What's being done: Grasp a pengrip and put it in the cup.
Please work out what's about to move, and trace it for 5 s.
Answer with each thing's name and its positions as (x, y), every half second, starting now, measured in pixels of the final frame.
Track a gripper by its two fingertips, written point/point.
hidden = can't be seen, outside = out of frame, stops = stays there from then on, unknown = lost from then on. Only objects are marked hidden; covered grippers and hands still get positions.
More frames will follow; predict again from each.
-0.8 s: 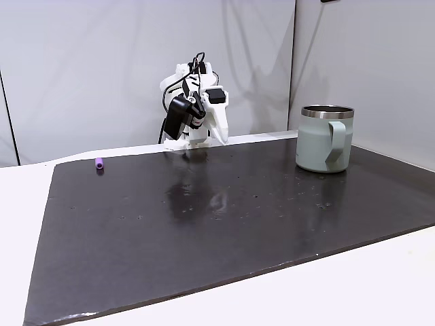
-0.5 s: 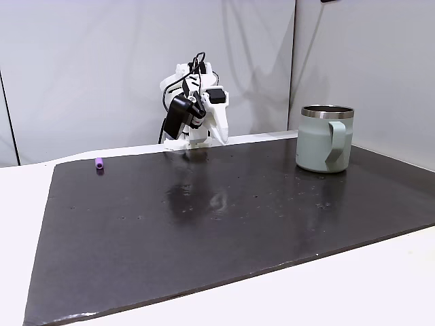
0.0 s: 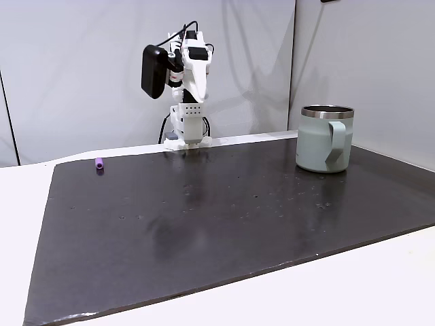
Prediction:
purple pen grip: (99, 164) (99, 164) (99, 164) (99, 164) (99, 164) (99, 164) (95, 164) (100, 163) (120, 132) (164, 102) (238, 84)
white robot gripper: (202, 103)/(200, 101) (148, 84)/(150, 86) (131, 94)/(134, 96) (115, 109)/(120, 109) (100, 137)/(116, 133) (85, 165)/(112, 158) (86, 166)/(104, 162) (96, 164)/(104, 162) (116, 131)/(124, 130) (160, 101)/(166, 101) (234, 85)/(234, 85)

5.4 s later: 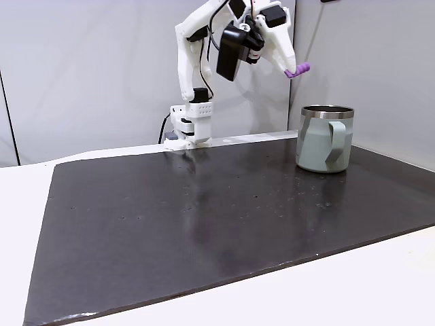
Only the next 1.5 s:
purple pen grip: (298, 70) (326, 84) (332, 84) hidden
white robot gripper: (294, 72)/(290, 73) (325, 84)/(320, 87) (335, 83)/(327, 88) (343, 77)/(328, 89)

